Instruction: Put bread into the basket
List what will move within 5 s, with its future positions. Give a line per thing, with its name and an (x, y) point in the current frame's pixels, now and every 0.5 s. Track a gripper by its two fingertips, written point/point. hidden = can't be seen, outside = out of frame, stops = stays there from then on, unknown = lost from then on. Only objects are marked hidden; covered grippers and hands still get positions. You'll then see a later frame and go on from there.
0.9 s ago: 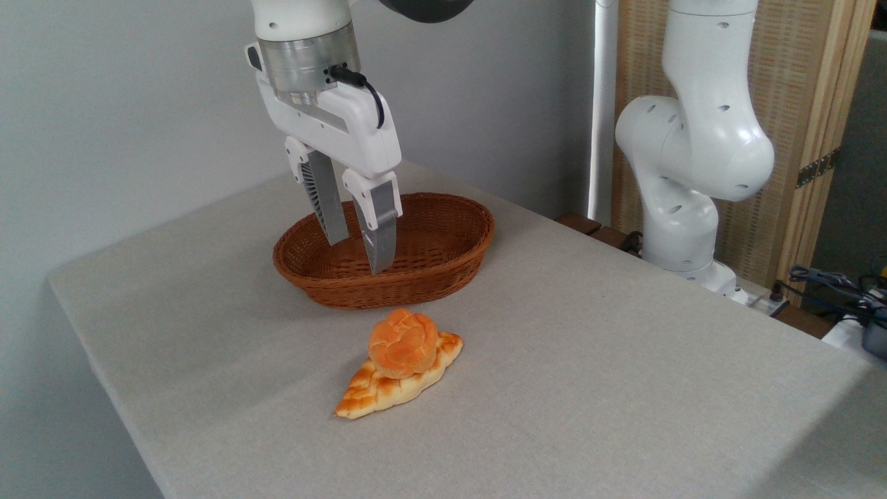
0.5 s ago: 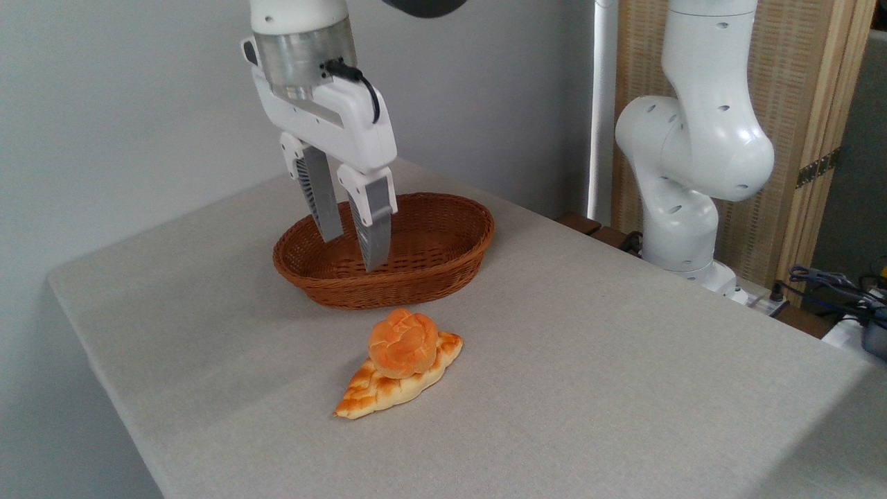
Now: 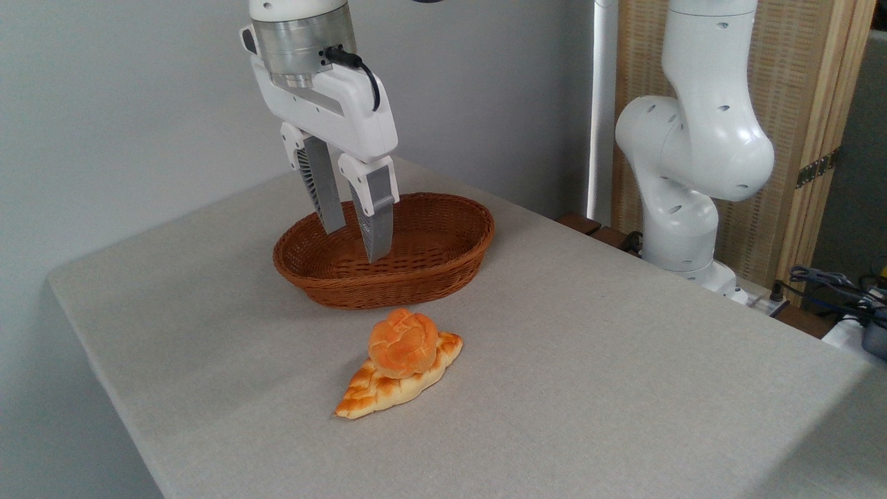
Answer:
robot gripper: (335, 230)/(378, 259) (335, 226)/(377, 256) (333, 222)/(374, 254) (330, 221)/(372, 253) (327, 219)/(371, 253) (327, 220)/(370, 253) (334, 234)/(376, 267) (362, 281)/(399, 311) (383, 319)/(413, 344) (394, 342)/(419, 362) (389, 340)/(411, 358)

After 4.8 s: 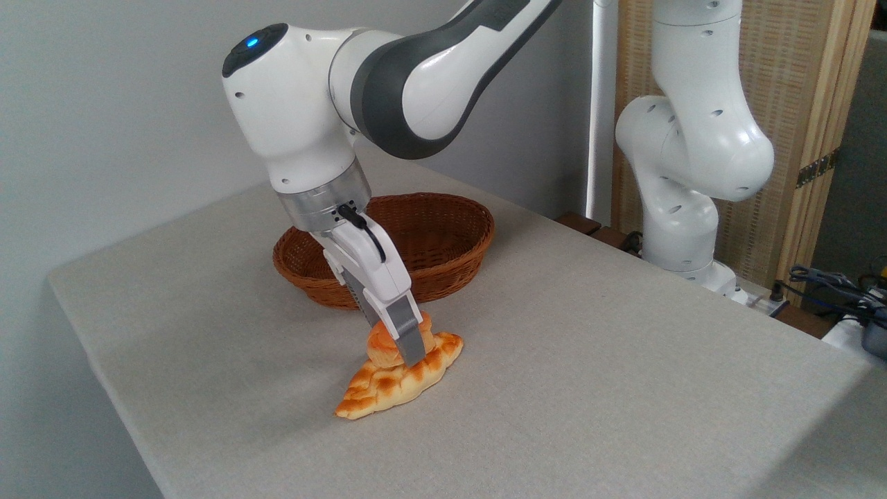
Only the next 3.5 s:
round orange bread roll: (399, 340) (394, 337) (389, 335) (349, 269) (350, 247) (373, 258) stops
robot gripper: (392, 342)/(414, 360) (384, 337)/(406, 355) (376, 332)/(398, 350) (339, 269)/(358, 283) (342, 239)/(354, 249) (349, 230)/(363, 254) (320, 225)/(350, 257) (324, 243)/(363, 274)

